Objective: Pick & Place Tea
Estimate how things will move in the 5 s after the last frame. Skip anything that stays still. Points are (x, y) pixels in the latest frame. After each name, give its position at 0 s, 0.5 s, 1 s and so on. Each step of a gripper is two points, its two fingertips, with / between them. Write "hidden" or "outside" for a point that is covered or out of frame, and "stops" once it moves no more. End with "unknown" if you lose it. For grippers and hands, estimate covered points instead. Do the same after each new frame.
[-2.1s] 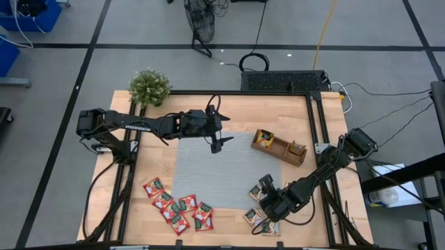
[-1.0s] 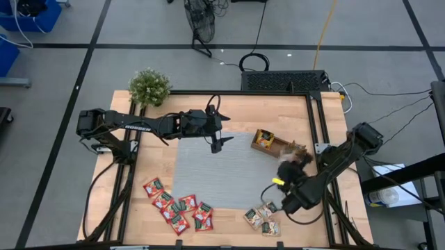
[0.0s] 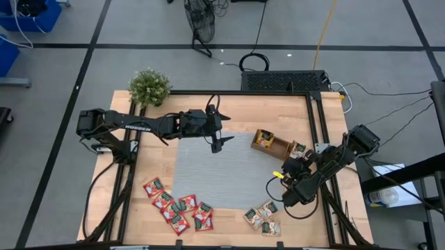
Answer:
robot's right gripper: (296, 158)/(296, 157) (294, 156)/(298, 152) (289, 155)/(290, 155) (291, 156)/(291, 156) (292, 159)/(292, 159) (292, 150)/(292, 150) (281, 149)/(281, 149) (261, 182)/(261, 182) (272, 197)/(272, 197) stops

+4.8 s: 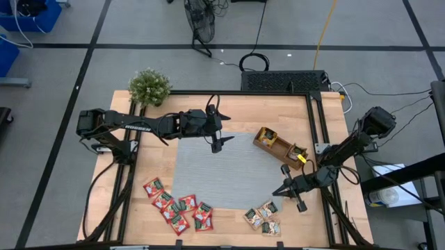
beige tea packet: (291, 191) (291, 191) (291, 191) hidden (291, 191) (292, 190) (294, 179) (301, 155) (300, 151) (296, 153) (296, 153)
robot's right gripper: (273, 195)/(273, 195) (271, 196)/(271, 196) (268, 196)/(268, 195) (279, 202)/(279, 191) (292, 203)/(292, 193) (295, 198)/(295, 195) (293, 178)/(293, 178) (298, 158)/(298, 157) (297, 156)/(297, 156) (294, 157)/(295, 155) (294, 157)/(299, 152)

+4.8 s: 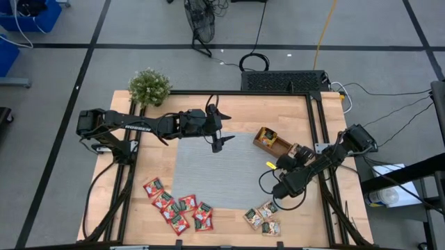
robot's right gripper: (293, 158)/(296, 154) (299, 157)/(303, 152) (296, 159)/(300, 154) (294, 160)/(294, 160) (292, 160)/(292, 160) (293, 159)/(293, 159) (292, 157)/(292, 157) (297, 153)/(297, 153) (273, 172)/(273, 172) (272, 238)/(272, 238) (258, 235)/(254, 227)

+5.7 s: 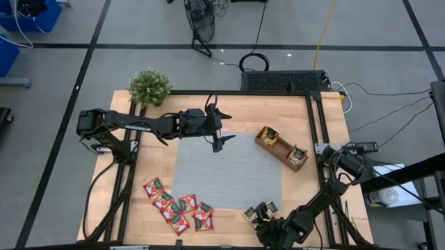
beige tea packet: (253, 217) (254, 204) (259, 190) (278, 173) (297, 156) (295, 157) (295, 159) (294, 159) hidden hidden hidden
robot's right gripper: (255, 229)/(253, 223) (254, 225)/(254, 225) (255, 198)/(255, 198) (277, 169)/(277, 169) (300, 149)/(300, 149) (297, 152)/(297, 152) (295, 150)/(297, 149) (285, 152)/(288, 148) (277, 159)/(277, 159) (292, 160)/(292, 160) (292, 162)/(292, 162)

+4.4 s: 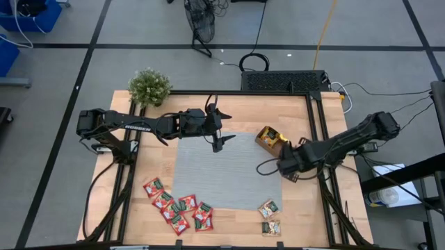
robot's right gripper: (293, 159)/(293, 159) (292, 161)/(292, 161) (292, 165)/(292, 165) (293, 163)/(293, 163) (292, 165)/(292, 165) (297, 163)/(297, 163) (288, 163)/(288, 163) (265, 188)/(265, 188) (277, 238)/(275, 237) (260, 224)/(262, 214) (265, 213)/(268, 206)

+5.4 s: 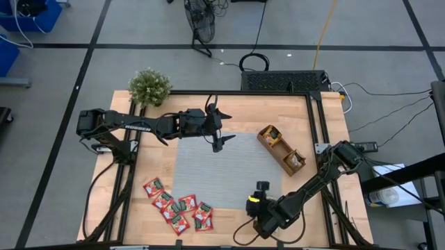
robot's right gripper: (249, 203)/(250, 197) (264, 215)/(262, 210) (262, 208)/(261, 203) (262, 204)/(262, 200) (265, 201)/(265, 200) (280, 175)/(280, 175) (290, 164)/(290, 164) (289, 165)/(291, 162) (287, 162)/(290, 156) (289, 161)/(292, 156) (291, 161)/(294, 157)

